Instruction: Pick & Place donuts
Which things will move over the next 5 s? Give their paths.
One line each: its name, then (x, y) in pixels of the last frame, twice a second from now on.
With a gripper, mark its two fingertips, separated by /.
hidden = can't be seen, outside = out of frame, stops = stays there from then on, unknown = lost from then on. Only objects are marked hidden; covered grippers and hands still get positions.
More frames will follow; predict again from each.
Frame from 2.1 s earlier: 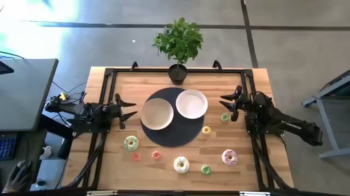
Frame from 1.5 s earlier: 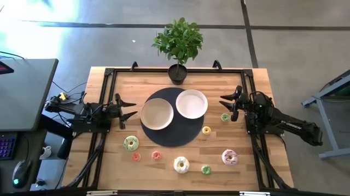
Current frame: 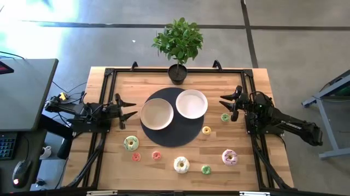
robot's left gripper: (136, 105)/(137, 112) (136, 105)/(137, 112) (136, 105)/(137, 112) (136, 105)/(137, 112) (138, 114)/(137, 121) (137, 113)/(137, 119) (134, 104)/(134, 111) (139, 111)/(139, 118) (142, 109)/(143, 116) (142, 108)/(143, 115) (142, 107)/(143, 113)
robot's right gripper: (219, 101)/(220, 97) (219, 101)/(220, 97) (219, 101)/(220, 97) (219, 101)/(220, 97) (219, 101)/(220, 97) (219, 101)/(220, 97) (219, 101)/(220, 97) (219, 101)/(220, 97) (221, 97)/(222, 93) (222, 96)/(223, 93) (222, 114)/(223, 111)

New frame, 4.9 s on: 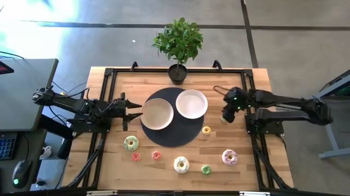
small green striped donut: (225, 117) hidden hidden (198, 91) (198, 96) stops
small yellow donut: (206, 130) (206, 130) (206, 130) (206, 130) (206, 130) (206, 130) (206, 130) (206, 130) (200, 122) (201, 105) (200, 105)
robot's right gripper: (222, 112)/(223, 109) (224, 117)/(226, 114) (225, 118)/(226, 117) (199, 94)/(199, 94) (198, 97)/(199, 97) (197, 95)/(199, 93) (204, 126)/(205, 122) (207, 130)/(208, 127) (200, 120)/(200, 120) (201, 101)/(201, 101) (201, 104)/(203, 103)

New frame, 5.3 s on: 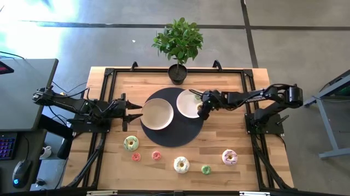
small green donut: (206, 170) (206, 170) (206, 170) (206, 170) (206, 170) (206, 170) (206, 170) (206, 170) (204, 169) (199, 155) (193, 111)
robot's left gripper: (142, 108)/(143, 114) (156, 107)/(158, 114) (183, 101)/(186, 106) (196, 105)/(198, 111) (193, 102)/(195, 107) (186, 96)/(188, 103) (157, 92)/(160, 99) (155, 110)/(157, 115) stops
robot's right gripper: (200, 108)/(202, 105) (198, 107)/(200, 104) (198, 108)/(201, 105) (198, 109)/(200, 106) (202, 105)/(204, 102) (205, 112)/(206, 108) (198, 144)/(197, 139) (205, 168)/(203, 163) (207, 169)/(206, 164) (197, 155)/(196, 155) (195, 112)/(195, 112)

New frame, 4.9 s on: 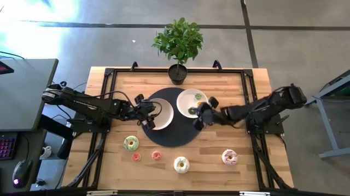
small pink donut: (156, 155) (156, 155) (156, 155) (156, 155) (156, 155) (156, 155) (156, 155) (156, 155) (167, 133) (184, 95) (186, 95)
robot's left gripper: (156, 108)/(158, 114) (157, 111)/(159, 117) (157, 113)/(159, 119) (157, 113)/(159, 119) (157, 113)/(159, 119) (160, 113)/(162, 119) (149, 110)/(151, 116) (144, 107)/(146, 113) stops
robot's right gripper: (194, 110)/(194, 110) (197, 110)/(197, 110) (197, 112)/(199, 110) (193, 115)/(195, 112) (185, 121)/(186, 117) (171, 144)/(171, 140) (157, 153)/(158, 149) (157, 154)/(157, 152) (166, 133)/(166, 133) (188, 103)/(188, 102) (191, 95)/(191, 94)

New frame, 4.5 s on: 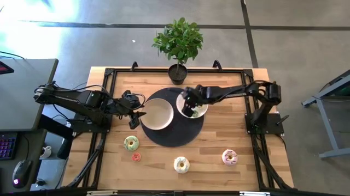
robot's left gripper: (144, 106)/(146, 112) (144, 105)/(146, 111) (144, 105)/(146, 111) (144, 105)/(146, 111) (148, 102)/(150, 109) (146, 133)/(145, 140) (139, 151)/(138, 158) (138, 153)/(137, 156) (159, 141)/(159, 141) (183, 104)/(183, 105) (183, 104)/(183, 105)
robot's right gripper: (188, 103)/(188, 102) (191, 95)/(191, 94) (188, 95)/(190, 93) (184, 97)/(185, 94) (178, 117)/(179, 113) (179, 122)/(179, 118) (180, 122)/(180, 118) (180, 122)/(180, 118) (183, 117)/(184, 113) (208, 102)/(210, 99) (213, 99)/(215, 96)

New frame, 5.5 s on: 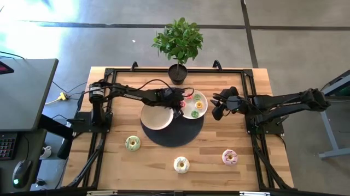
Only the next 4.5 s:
large green striped donut: (133, 143) (133, 143) (133, 143) (133, 143) (133, 144) (133, 145) (140, 135) (154, 115) (158, 111) (158, 111)
robot's left gripper: (181, 104)/(182, 107) (170, 100)/(172, 104) (144, 117)/(145, 121) (130, 133)/(132, 136) (132, 136)/(133, 139) (133, 137)/(134, 140) (140, 135)/(140, 135) (152, 112)/(152, 112) (155, 106)/(155, 106) (154, 104)/(155, 107)
robot's right gripper: (210, 100)/(213, 98) (209, 101)/(212, 98) (195, 112)/(196, 109) (191, 114)/(192, 111) stops

